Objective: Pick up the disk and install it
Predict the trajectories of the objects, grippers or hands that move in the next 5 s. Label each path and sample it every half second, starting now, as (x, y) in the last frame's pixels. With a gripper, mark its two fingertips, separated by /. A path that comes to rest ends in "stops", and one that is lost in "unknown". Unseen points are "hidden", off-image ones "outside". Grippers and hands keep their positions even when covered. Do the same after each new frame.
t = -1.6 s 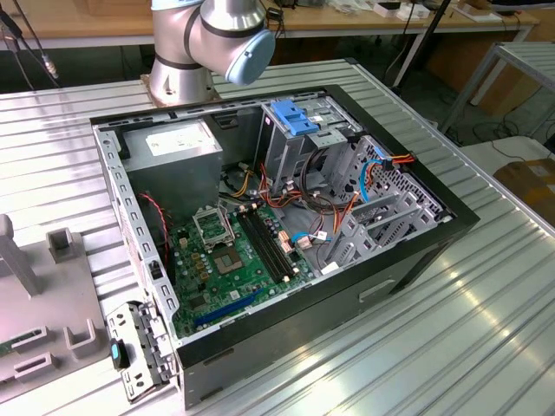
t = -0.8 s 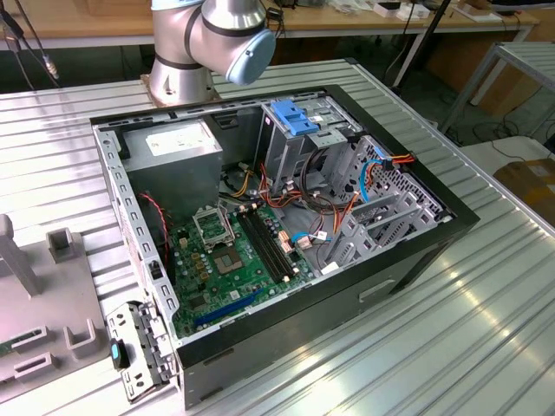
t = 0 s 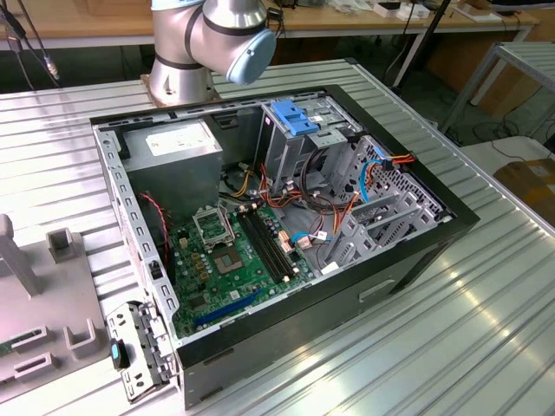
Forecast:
hard disk in blue caddy: hidden hidden hidden hidden hidden hidden (0, 54) (3, 53) (13, 53) (33, 52) (54, 52)
gripper: outside outside outside outside outside outside outside outside outside outside outside/(4, 12)

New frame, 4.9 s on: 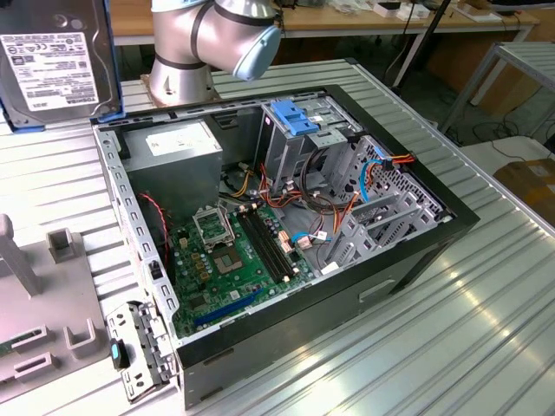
hard disk in blue caddy: (49, 52) (73, 52) (97, 53) (113, 53) (117, 53) (125, 54) (135, 55) (147, 57) (160, 59) (172, 60) (182, 64)
gripper: outside outside/(37, 12) outside/(68, 14) (73, 1)/(79, 15) (79, 2)/(85, 16) (86, 3)/(93, 17) (98, 4)/(105, 18) (122, 6)/(129, 19) (137, 6)/(145, 19) (145, 10)/(154, 24) (151, 15)/(160, 29)

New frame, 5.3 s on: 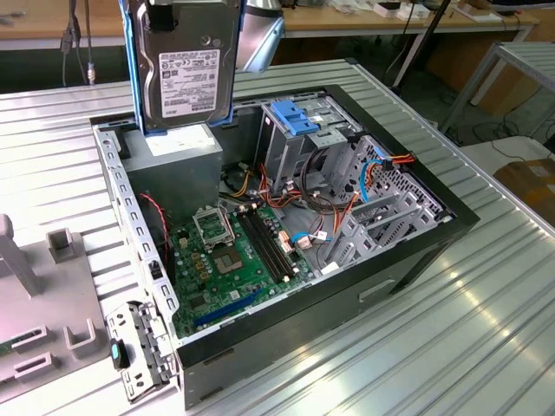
hard disk in blue caddy: (186, 67) (194, 71) (203, 75) (214, 80) (229, 81) (233, 81) (233, 81) (235, 84) (241, 91) (246, 97) (257, 102)
gripper: (155, 18)/(164, 32) (164, 22)/(173, 37) (175, 27)/(185, 42) (188, 31)/(198, 46) (204, 33)/(215, 48) (205, 34)/(216, 48) (205, 34)/(216, 48) (205, 34)/(216, 49) (211, 42)/(223, 57) (218, 50)/(230, 66) (231, 55)/(244, 71)

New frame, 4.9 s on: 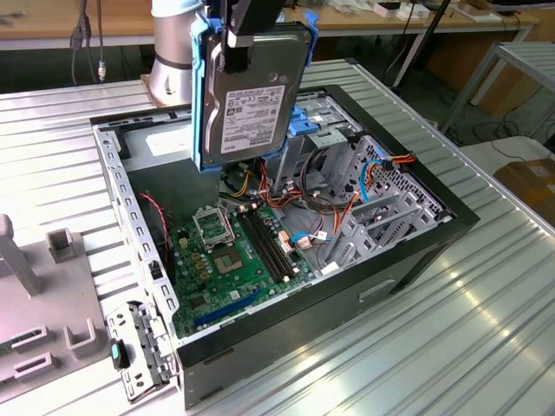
hard disk in blue caddy: (251, 102) (280, 102) (296, 105) (305, 108) (315, 113) (321, 118) (327, 121) (335, 123) (343, 125) (351, 127) (361, 128)
gripper: (227, 55)/(240, 71) (263, 55)/(276, 71) (276, 56)/(290, 71) (285, 62)/(300, 78) (293, 66)/(308, 82) (303, 72)/(318, 88) (309, 75)/(324, 92) (312, 77)/(328, 93) (320, 80)/(336, 97) (334, 81)/(351, 97) (348, 83)/(365, 99)

